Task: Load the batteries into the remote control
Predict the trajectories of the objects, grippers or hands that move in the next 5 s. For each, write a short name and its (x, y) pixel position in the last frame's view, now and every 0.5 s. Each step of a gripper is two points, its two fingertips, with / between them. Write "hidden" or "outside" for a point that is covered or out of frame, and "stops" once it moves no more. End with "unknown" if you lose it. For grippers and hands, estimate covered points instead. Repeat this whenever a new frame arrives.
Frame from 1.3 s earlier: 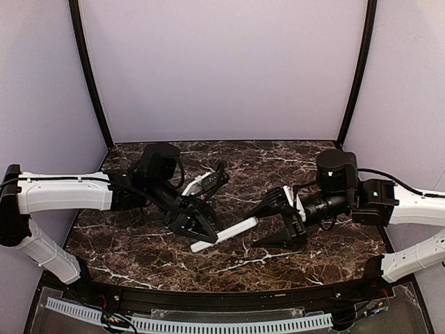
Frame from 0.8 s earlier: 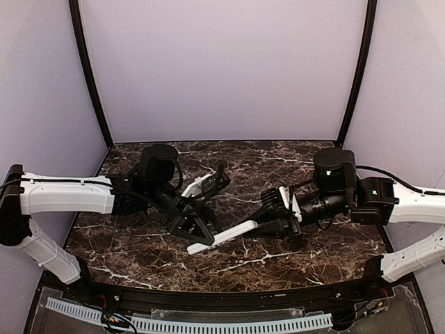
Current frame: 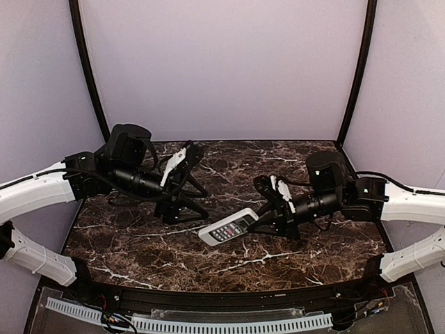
white remote control: (228, 227) (227, 239) (227, 240) (226, 239) (223, 231) (220, 222) (224, 219) (222, 223) stops
robot's left gripper: (208, 197)/(208, 217) (223, 223)/(223, 238) (231, 226)/(231, 234) (234, 232)/(234, 236) (219, 211)/(221, 213) (218, 213)/(220, 213) (220, 210)/(223, 209) (212, 215)/(219, 213) (199, 210)/(220, 205) (155, 178)/(178, 174) (131, 217)/(155, 214)
robot's right gripper: (248, 230)/(248, 224) (245, 240)/(245, 235) (244, 240)/(244, 236) (245, 241)/(245, 237) (262, 212)/(267, 195) (262, 214)/(269, 199) (259, 213)/(267, 200) (260, 215)/(267, 201) (259, 217)/(268, 201) (256, 207)/(268, 195) (260, 222)/(274, 217)

